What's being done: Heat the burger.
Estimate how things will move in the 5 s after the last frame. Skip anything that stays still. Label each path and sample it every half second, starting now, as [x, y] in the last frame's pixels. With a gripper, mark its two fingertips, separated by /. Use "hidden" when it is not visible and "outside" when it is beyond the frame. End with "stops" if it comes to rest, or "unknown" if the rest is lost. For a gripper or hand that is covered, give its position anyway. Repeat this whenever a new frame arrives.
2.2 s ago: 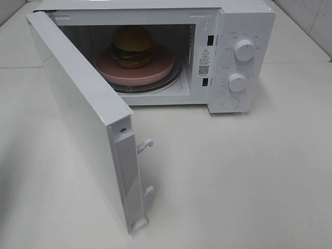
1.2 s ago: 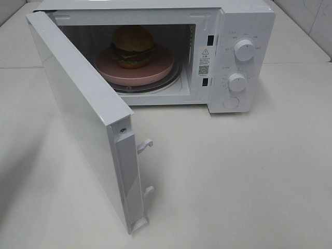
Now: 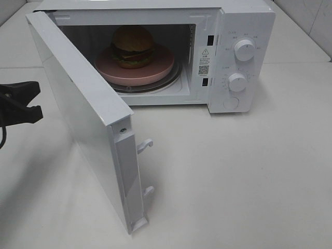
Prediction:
white microwave door: [86, 113] [106, 93] [126, 73] [130, 68] [130, 67] stops
left gripper: [37, 84]/[39, 90] [58, 77]/[61, 83] [79, 70]/[82, 76] [96, 67]/[99, 73] [112, 66]/[116, 71] [140, 67]/[144, 71] [145, 62]/[149, 66] [153, 39]/[158, 43] [130, 60]/[136, 65] [118, 61]/[128, 65] outside

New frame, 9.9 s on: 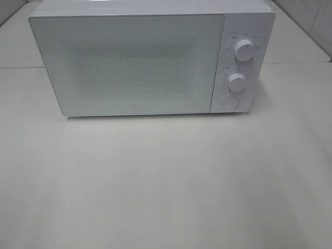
right gripper: outside outside [260, 83]/[310, 77] [223, 87]/[273, 85] [212, 80]/[259, 80] [208, 80]/[253, 80] [211, 81]/[255, 82] [218, 81]/[252, 82] [224, 81]/[249, 82] [229, 79]/[246, 84] [233, 75]/[241, 89]

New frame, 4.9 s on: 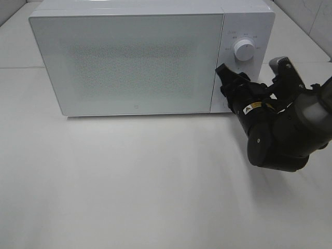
right gripper: [232, 76]/[243, 89] [239, 73]/[234, 91] [239, 73]/[234, 91] [239, 73]/[234, 92] [241, 73]/[234, 94] [247, 71]/[236, 98] [252, 70]/[238, 102] [257, 68]/[249, 92] [262, 67]/[259, 82] [267, 66]/[270, 72] outside

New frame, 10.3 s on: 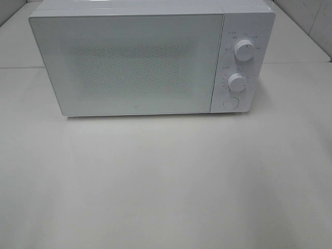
right gripper: outside outside [318, 106]/[323, 99] [305, 120]/[311, 113] [299, 119]/[304, 113] [281, 117]/[282, 111] [253, 114]/[254, 109] [237, 110]/[238, 105] [231, 107]/[231, 102] [228, 106]/[229, 102] [227, 104]/[228, 100]

